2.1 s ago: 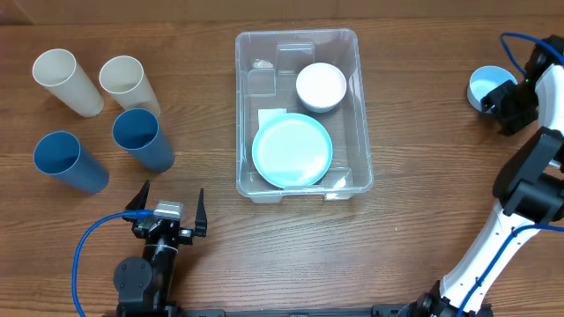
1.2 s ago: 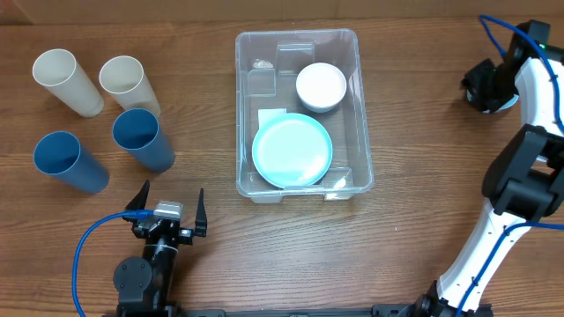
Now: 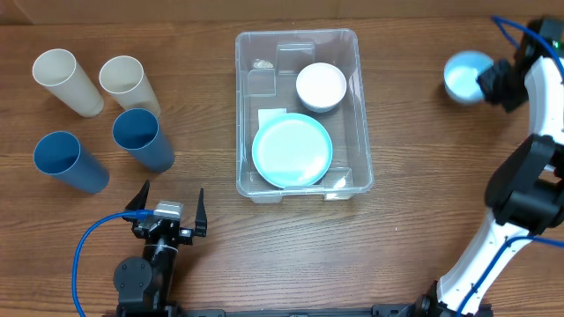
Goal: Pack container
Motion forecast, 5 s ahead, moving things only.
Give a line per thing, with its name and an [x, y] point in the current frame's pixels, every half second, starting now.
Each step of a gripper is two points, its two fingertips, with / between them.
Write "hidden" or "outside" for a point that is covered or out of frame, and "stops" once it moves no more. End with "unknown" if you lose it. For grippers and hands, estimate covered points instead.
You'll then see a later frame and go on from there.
light blue bowl: [468, 77] [339, 29] [316, 71] [322, 85] stops
robot's left gripper: [150, 183]/[200, 190] [150, 183]/[200, 190] [150, 183]/[200, 190] [151, 183]/[200, 190] [150, 183]/[200, 190] [142, 180]/[195, 187] [129, 139]/[185, 147] [134, 120]/[181, 124] [163, 131]/[164, 131] [160, 110]/[160, 110] [258, 58]/[258, 58]
robot's right gripper: [486, 92]/[486, 92] [371, 35]/[371, 35] [336, 64]/[351, 67] [337, 61]/[362, 67] [502, 21]/[540, 56] [532, 27]/outside stops

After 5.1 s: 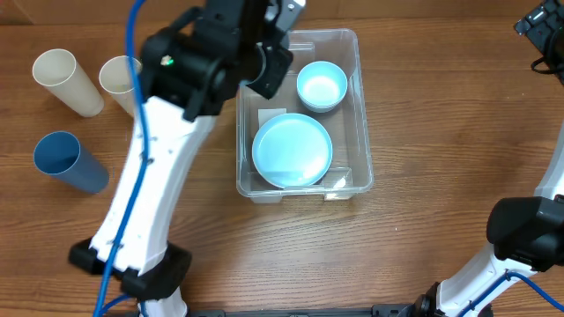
dark blue cup: [70, 162] [70, 162] [70, 162] [70, 162] [70, 162] [70, 162] [70, 162] [70, 162] [77, 162] [132, 122] [257, 37]
robot's left gripper: [270, 58]/[270, 58] [283, 64]/[283, 64] [278, 72]/[278, 72] [255, 57]/[282, 59] [247, 41]/[292, 47] [131, 60]/[188, 54] [34, 170]/[98, 145] [42, 162]/[90, 136] [98, 151]/[99, 150] [141, 118]/[141, 118] [257, 35]/[258, 35]

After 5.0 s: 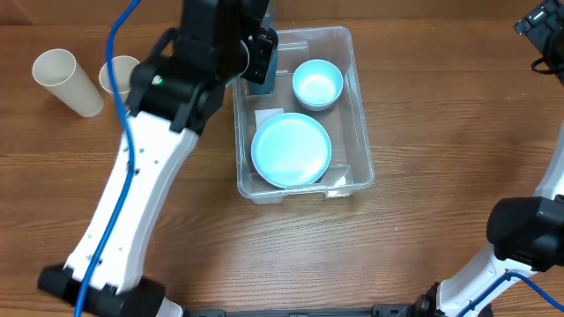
dark blue cup: [257, 37] hidden [263, 53] [262, 53] [262, 54] [262, 54] [262, 54] hidden hidden hidden hidden
beige cup: [130, 89] [130, 89] [130, 89] [130, 89] [131, 90] [147, 74] [193, 45] [264, 81] [262, 97] [262, 96] [262, 92]
robot's left gripper: [257, 35]/[258, 35] [259, 46]/[260, 46] [244, 36]/[278, 49] [177, 58]/[227, 63] [118, 81]/[162, 75] [157, 103]/[158, 103] [223, 58]/[223, 59] [271, 98]/[271, 98] [266, 91]/[272, 93] [268, 92]/[268, 92] [264, 90]/[264, 90]

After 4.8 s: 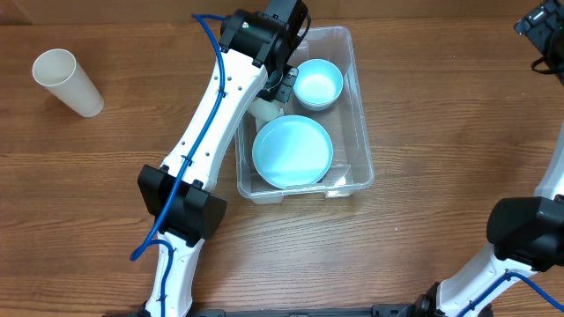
beige cup: [68, 83] [68, 83] [68, 83] [68, 83] [68, 83] [68, 83] [68, 83] [68, 83] [68, 83] [66, 85] [109, 37]
clear plastic container: [301, 114] [296, 114] [295, 114] [291, 113] stops
robot's left gripper: [266, 91]/[266, 91] [259, 88]/[259, 88] [258, 86]/[258, 86] [251, 82]/[252, 83] [240, 77]/[254, 84] [244, 78]/[264, 86] [236, 73]/[268, 82] [40, 50]/[94, 30] [65, 62]/[112, 56] [87, 79]/[87, 79] [110, 51]/[110, 51]

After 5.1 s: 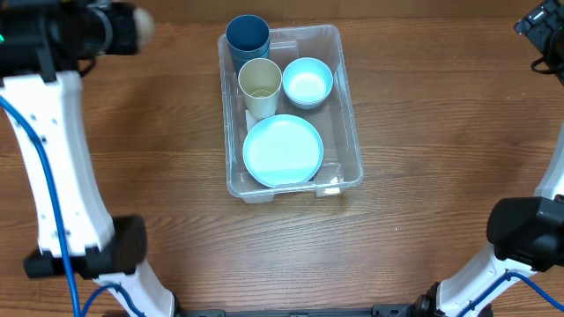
beige cup: [120, 25] [256, 46] [254, 58] [252, 70] [250, 83] stops
robot's left gripper: [127, 32]/[127, 32] [266, 52]/[266, 52] [263, 69]/[263, 69] [257, 62]/[266, 66] [244, 55]/[278, 70] [237, 67]/[285, 85] [139, 38]/[205, 47] [138, 123]/[196, 133] [157, 181]/[205, 188] stops

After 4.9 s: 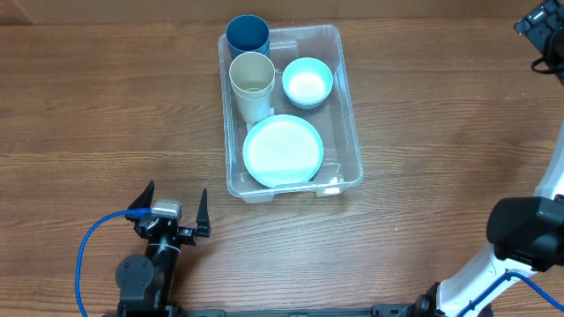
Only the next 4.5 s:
robot's right gripper: [532, 27]/outside [453, 5]/[497, 36] outside/[545, 9] [443, 129]/[492, 139] [417, 173]/[461, 181] [413, 176]/[457, 183] stops

